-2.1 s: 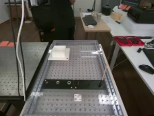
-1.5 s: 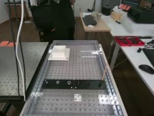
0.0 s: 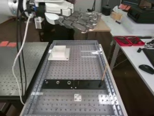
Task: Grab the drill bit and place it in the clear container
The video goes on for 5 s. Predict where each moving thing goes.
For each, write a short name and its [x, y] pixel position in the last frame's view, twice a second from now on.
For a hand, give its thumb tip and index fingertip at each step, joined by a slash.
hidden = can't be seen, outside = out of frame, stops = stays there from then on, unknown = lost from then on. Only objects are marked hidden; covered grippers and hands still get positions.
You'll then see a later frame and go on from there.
white and grey robot hand: [84, 19]/[99, 15] [80, 46]/[96, 45] [79, 61]/[96, 62] [81, 72]/[93, 73] [84, 75]/[96, 76] [85, 75]/[99, 77] [86, 74]/[104, 75] [85, 74]/[104, 75] [86, 74]/[97, 75] [87, 75]/[94, 75] [88, 76]/[94, 76]
human hand in black glove on the left: outside [77, 8]/[81, 8] [77, 13]/[82, 14] [79, 15]/[83, 16] [79, 16]/[84, 17] [80, 16]/[84, 16] [80, 15]/[84, 16] [80, 15]/[85, 16] [81, 16]/[85, 16] [81, 17]/[85, 17] [81, 17]/[85, 18]
bare human hand on the right: outside [80, 13]/[78, 19] [80, 18]/[79, 23] [80, 20]/[78, 25] [80, 21]/[78, 26] stops

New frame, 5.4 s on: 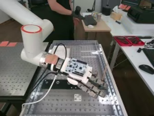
thin dark drill bit: hidden hidden hidden hidden hidden hidden hidden hidden [84, 41] [85, 40] [85, 38]
white and grey robot hand: [89, 77]/[94, 77] [88, 78]/[93, 78] [88, 79]/[91, 79] [88, 79]/[90, 79] [88, 80]/[90, 80] [88, 79]/[91, 79] [88, 79]/[91, 79] [88, 71]/[91, 71] [85, 50]/[87, 50] [84, 38]/[86, 38] [84, 36]/[86, 36]
human hand in black glove on the left: [81, 18]/[84, 19] [81, 19]/[84, 19] [82, 19]/[85, 20] [82, 20]/[85, 20] [82, 20]/[85, 21] [82, 19]/[85, 20] [82, 18]/[85, 18] [82, 12]/[85, 12] [80, 4]/[84, 4] [80, 3]/[84, 3] [81, 4]/[84, 5]

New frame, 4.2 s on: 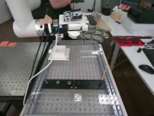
thin dark drill bit: [84, 41] [85, 39] [85, 37] [87, 45] [88, 51] [88, 52] stops
white and grey robot hand: [83, 39]/[85, 39] [84, 37]/[86, 37] [85, 35]/[86, 35] [86, 43]/[88, 43] [87, 49]/[89, 49] [86, 46]/[94, 43] [86, 42]/[99, 38] [86, 26]/[100, 22] [85, 21]/[101, 16] [85, 19]/[101, 15] [84, 17]/[98, 12]
human hand in black glove on the left: [80, 2]/[83, 1] [80, 3]/[84, 3] [81, 5]/[84, 5] [81, 10]/[84, 10] [81, 12]/[84, 13] [81, 8]/[85, 9] [80, 4]/[85, 4] [79, 0]/[83, 0] outside outside outside
bare human hand on the right: outside outside outside [80, 19]/[79, 23] [80, 19]/[78, 25] [82, 20]/[81, 25] [84, 20]/[85, 26] outside outside outside outside

